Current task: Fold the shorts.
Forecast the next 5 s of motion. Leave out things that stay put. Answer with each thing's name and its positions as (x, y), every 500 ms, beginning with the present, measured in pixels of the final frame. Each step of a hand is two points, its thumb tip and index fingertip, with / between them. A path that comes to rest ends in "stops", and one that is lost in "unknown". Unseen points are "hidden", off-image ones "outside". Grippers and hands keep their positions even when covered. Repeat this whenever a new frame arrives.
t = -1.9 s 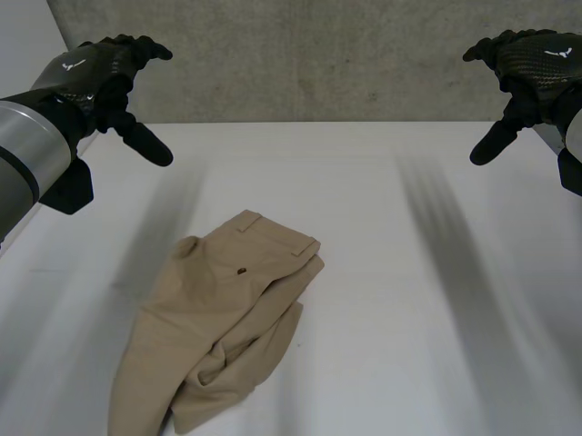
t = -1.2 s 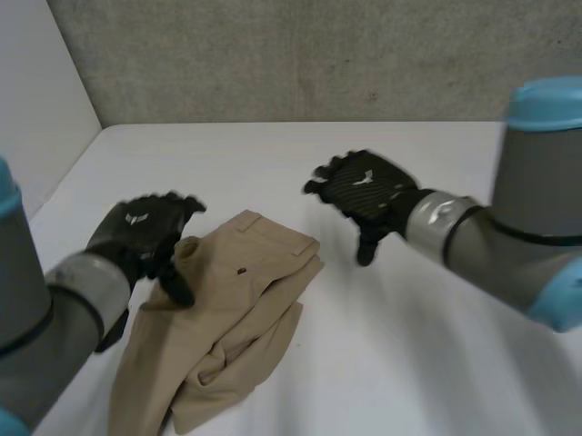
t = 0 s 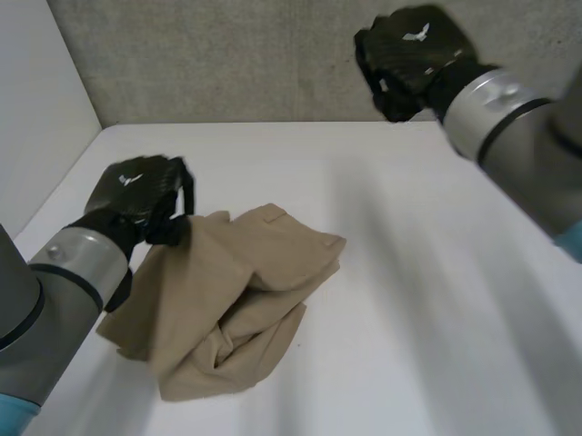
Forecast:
khaki shorts: (226, 298) (229, 295) (241, 285) (305, 255) (341, 260) (338, 258) (338, 258) (338, 258) (336, 256) (335, 245) (334, 255)
left robot hand: (185, 227)/(189, 214) (204, 208)/(208, 198) (217, 194)/(221, 185) (224, 149)/(228, 136) (243, 145)/(247, 133) (263, 124)/(264, 32) (234, 244)/(255, 154) (226, 368)/(247, 291) (240, 341)/(253, 290) (230, 286)/(231, 265) (219, 265)/(222, 245)
right robot hand: (389, 116)/(376, 102) (355, 207)/(338, 173) (356, 218)/(341, 188) (438, 106)/(428, 84) (440, 110)/(430, 88) (398, 142)/(380, 68) (440, 249)/(410, 173) (462, 331)/(436, 276) (457, 323)/(436, 282) (451, 302)/(439, 280) (455, 276)/(444, 256)

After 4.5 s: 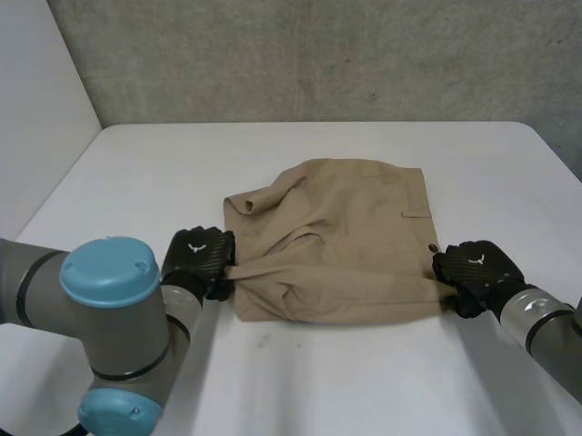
khaki shorts: (335, 245) (334, 255) (333, 265) (332, 255) (317, 156) (317, 177) (326, 267) (314, 302) stops
left robot hand: (230, 286)/(231, 265) (219, 265)/(222, 245) (208, 245)/(213, 225) (211, 206)/(216, 187) (191, 117)/(195, 91) (187, 190)/(195, 166) (186, 335)/(198, 316) (205, 274)/(233, 209) (241, 248)/(270, 201) (250, 243)/(278, 203) (252, 239)/(280, 199)
right robot hand: (451, 302)/(439, 280) (455, 276)/(444, 256) (459, 250)/(448, 232) (450, 221)/(440, 204) (457, 128)/(448, 107) (456, 174)/(443, 154) (470, 304)/(450, 286) (465, 342)/(445, 326) (459, 350)/(440, 333) stops

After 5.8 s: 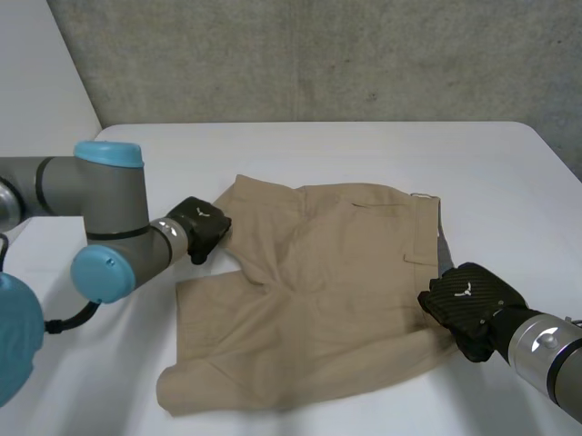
khaki shorts: (309, 300) (309, 300) (311, 297) (308, 295) (312, 288) (317, 280) (319, 277) (320, 277) (320, 273) (322, 257) (323, 242)
left robot hand: (199, 261)/(226, 232) (235, 225)/(266, 179) (250, 241)/(276, 206) (202, 267)/(230, 235) (191, 304)/(220, 257) (192, 343)/(220, 277) (193, 356)/(218, 290) (193, 362)/(215, 301) (195, 353)/(214, 299) (207, 283)/(221, 244) (218, 213)/(228, 189)
right robot hand: (458, 341)/(441, 323) (458, 341)/(441, 323) (462, 339)/(446, 321) (462, 339)/(444, 320) (457, 318)/(440, 298) (451, 292)/(436, 271) (450, 288)/(436, 268) (450, 290)/(437, 269) (450, 284)/(437, 264) (446, 251)/(433, 229) (442, 218)/(429, 193)

